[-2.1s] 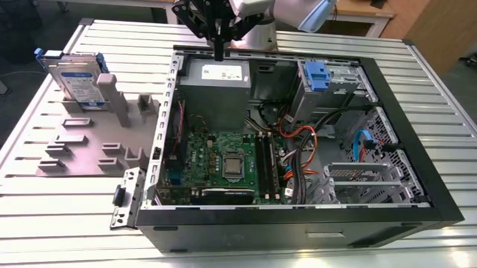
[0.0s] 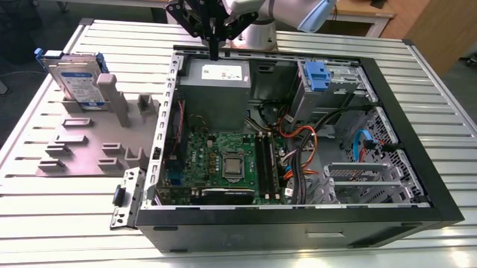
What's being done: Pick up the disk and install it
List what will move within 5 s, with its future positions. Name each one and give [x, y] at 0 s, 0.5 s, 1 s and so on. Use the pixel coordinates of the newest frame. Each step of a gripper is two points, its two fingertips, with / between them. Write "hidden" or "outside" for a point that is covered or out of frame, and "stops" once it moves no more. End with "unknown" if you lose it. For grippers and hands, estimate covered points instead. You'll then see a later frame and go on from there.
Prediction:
gripper: [217, 58]/[217, 58] [217, 58]/[217, 58] [216, 58]/[215, 58] [215, 58]/[214, 58] [213, 58]/[212, 58] [212, 58]/[211, 58] [210, 58]/[210, 58] [209, 57]/[208, 57] stops

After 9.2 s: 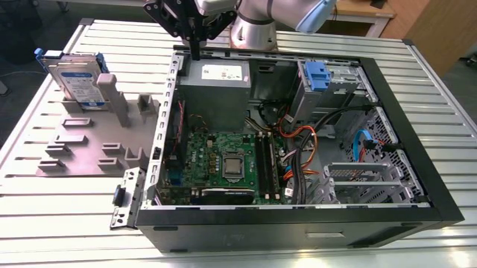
gripper: [200, 58]/[200, 58] [199, 58]/[198, 58] [199, 58]/[198, 58] [198, 58]/[197, 57] [195, 57]/[195, 57] [194, 57]/[193, 57] [192, 57]/[192, 57] stops

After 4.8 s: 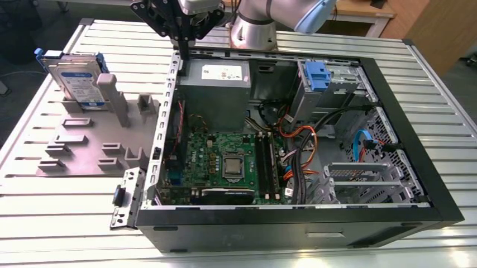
gripper: [189, 57]/[189, 57] [189, 57]/[188, 57] [187, 57]/[187, 57] [184, 57]/[184, 57] [181, 57]/[181, 57] [180, 57]/[180, 57] [178, 57]/[178, 57] [177, 57]/[176, 57] [171, 57]/[170, 57] [167, 57]/[167, 57] [166, 57]/[166, 57]

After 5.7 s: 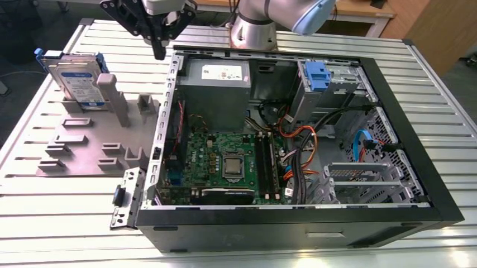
gripper: [164, 57]/[164, 57] [163, 57]/[162, 57] [162, 57]/[162, 57] [161, 57]/[161, 57] [159, 57]/[158, 57] [156, 56]/[156, 56] [155, 55]/[155, 55] [150, 55]/[150, 55] [150, 55]/[150, 55] stops

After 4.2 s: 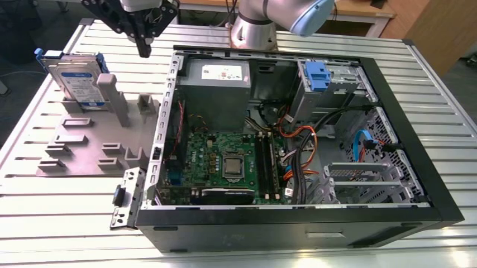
gripper: [150, 55]/[149, 55] [148, 54]/[147, 54] [146, 53]/[145, 53] [141, 53]/[141, 53] [140, 52]/[139, 52] [138, 51]/[137, 51] [136, 51]/[135, 50] stops

